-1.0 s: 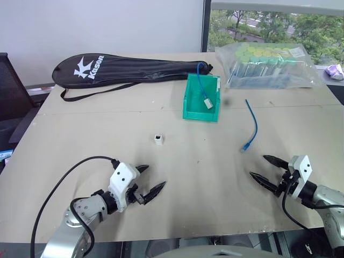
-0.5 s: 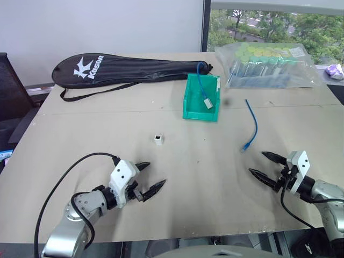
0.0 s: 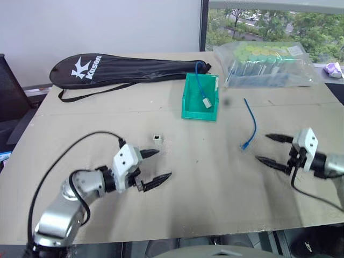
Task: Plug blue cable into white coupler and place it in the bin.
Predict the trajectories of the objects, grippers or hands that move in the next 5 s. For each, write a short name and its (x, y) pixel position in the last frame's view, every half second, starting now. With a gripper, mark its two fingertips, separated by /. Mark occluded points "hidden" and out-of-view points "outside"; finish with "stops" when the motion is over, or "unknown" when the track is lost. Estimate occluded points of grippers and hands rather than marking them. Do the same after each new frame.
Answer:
blue network cable: (255, 125) (253, 123) (253, 123) (247, 132) (231, 137) (228, 139) (228, 139) (227, 135) (226, 129) (236, 134) (240, 132)
left gripper: (160, 151)/(172, 173) (171, 143)/(178, 171) (173, 141)/(181, 171) (171, 137)/(179, 165) (167, 131)/(174, 157) (178, 130)/(183, 155) (190, 134)/(194, 156) (197, 139)/(199, 151) (202, 143)/(204, 147) (214, 149)/(216, 153) (217, 151)/(218, 155)
right gripper: (265, 135)/(255, 157) (238, 128)/(243, 152) (239, 138)/(241, 145) (225, 138)/(226, 145) (205, 135)/(204, 149) (218, 134)/(213, 154) (235, 145)/(225, 163) (241, 149)/(229, 167) (236, 150)/(226, 165) (224, 142)/(220, 151) (221, 140)/(221, 145)

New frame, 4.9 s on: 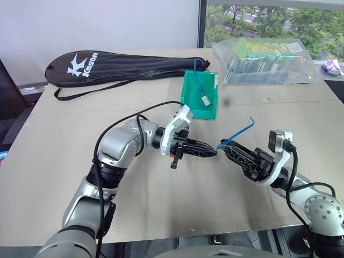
blue network cable: (238, 133) (245, 129) (259, 119) (256, 114) (250, 112) (248, 110) (232, 108) (219, 109) (213, 110) (210, 115) (205, 118)
white coupler: hidden hidden (155, 140) (158, 139) (160, 138) (169, 142) (187, 148) (195, 153) (195, 157) stops
left gripper: (217, 151)/(218, 154) (217, 149)/(218, 156) (183, 139)/(193, 151) (151, 137)/(168, 145) (148, 133)/(167, 138) (166, 136)/(178, 140) (188, 142)/(194, 151) (197, 147)/(202, 158) (198, 152)/(202, 162) (199, 154)/(203, 163) (201, 154)/(204, 164)
right gripper: (221, 140)/(220, 146) (224, 139)/(222, 143) (233, 129)/(231, 133) (226, 128)/(224, 132) (218, 128)/(215, 133) (215, 128)/(212, 132) (204, 133)/(202, 138) (196, 139)/(195, 145) (193, 144)/(193, 151) (194, 149)/(194, 155) (194, 151)/(194, 157)

